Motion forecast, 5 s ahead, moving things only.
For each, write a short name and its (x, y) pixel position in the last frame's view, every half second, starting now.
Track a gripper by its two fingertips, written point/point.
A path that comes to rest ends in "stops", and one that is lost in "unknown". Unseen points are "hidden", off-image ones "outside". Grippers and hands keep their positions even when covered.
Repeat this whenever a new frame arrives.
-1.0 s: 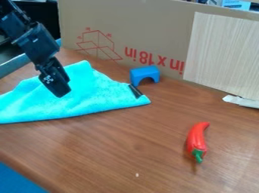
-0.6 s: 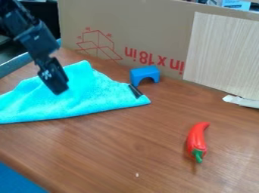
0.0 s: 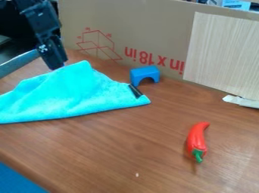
black robot gripper: (57, 68)/(64, 61) (59, 64)/(65, 58) (59, 64)/(64, 57) (59, 64)/(62, 57) (57, 65)/(59, 59) (56, 73)/(58, 66) (56, 76)/(58, 70) (56, 76)/(60, 71) (50, 74)/(56, 69) (48, 79)/(55, 73) (48, 84)/(55, 77)

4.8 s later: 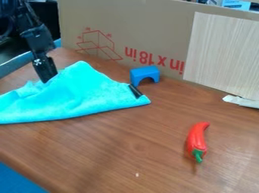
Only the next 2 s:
black robot gripper: (48, 82)/(54, 75) (49, 87)/(56, 79) (49, 87)/(56, 79) (40, 80)/(49, 73) (40, 89)/(48, 82)

